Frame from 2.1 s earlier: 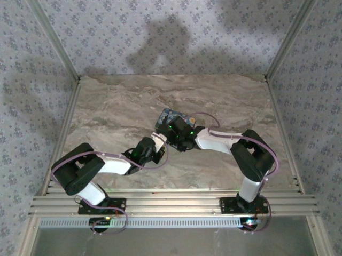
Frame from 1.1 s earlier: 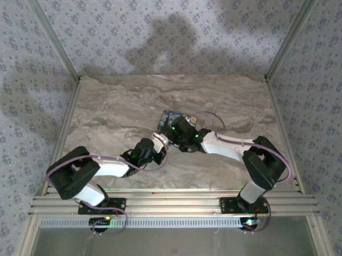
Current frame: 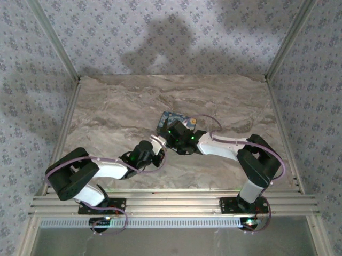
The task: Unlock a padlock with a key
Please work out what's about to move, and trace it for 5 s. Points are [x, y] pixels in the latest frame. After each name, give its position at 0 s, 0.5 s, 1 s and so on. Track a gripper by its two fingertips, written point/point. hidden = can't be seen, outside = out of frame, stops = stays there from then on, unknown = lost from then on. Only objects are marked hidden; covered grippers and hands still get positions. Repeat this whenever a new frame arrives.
blue Starry Night tin box: [176, 126] [176, 126] [178, 127] [180, 127] [182, 128] [186, 125] [182, 125] [167, 132] [166, 135] [168, 133] [167, 133]
small blue padlock with key: hidden hidden hidden hidden hidden hidden hidden [167, 155] [178, 149] [180, 144] [181, 141]
robot's left gripper: [166, 149]/[166, 149] [169, 149]/[169, 149] [169, 150]/[169, 150] [161, 148]/[167, 153] [159, 146]/[165, 150] [160, 147]/[166, 151] [158, 144]/[165, 147] [137, 134]/[144, 135] [140, 135]/[147, 135] [145, 131]/[152, 132] [145, 134]/[151, 135]
robot's right gripper: [167, 142]/[173, 146] [168, 145]/[170, 146] [169, 146]/[170, 147] [180, 147]/[181, 147] [185, 148]/[186, 149] [187, 144]/[188, 144] [184, 142]/[185, 143] [161, 149]/[163, 149] [180, 149]/[181, 149] [180, 142]/[181, 143] [181, 141]/[182, 142]

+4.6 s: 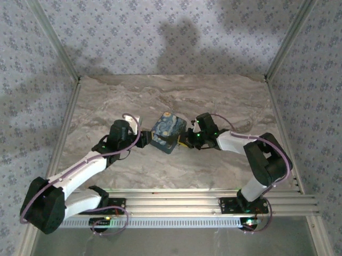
small blue padlock with key: [180, 143] [182, 140] [184, 137] hidden hidden hidden [216, 131] stops
robot's left gripper: [145, 132]/[152, 133] [145, 134]/[151, 135] [142, 135]/[149, 136] [125, 131]/[143, 132] [120, 133]/[138, 133] [122, 135]/[140, 135] [113, 129]/[131, 127] [102, 126]/[121, 126] [99, 125]/[118, 125] [97, 121]/[114, 119] [98, 121]/[116, 120]
robot's right gripper: [179, 141]/[180, 142] [181, 141]/[182, 142] [188, 135]/[189, 135] [194, 127]/[195, 127] [205, 124]/[206, 124] [213, 131]/[221, 132] [220, 118]/[238, 119] [232, 129]/[252, 130] [236, 127]/[255, 129] [232, 124]/[250, 126] [231, 122]/[250, 123]

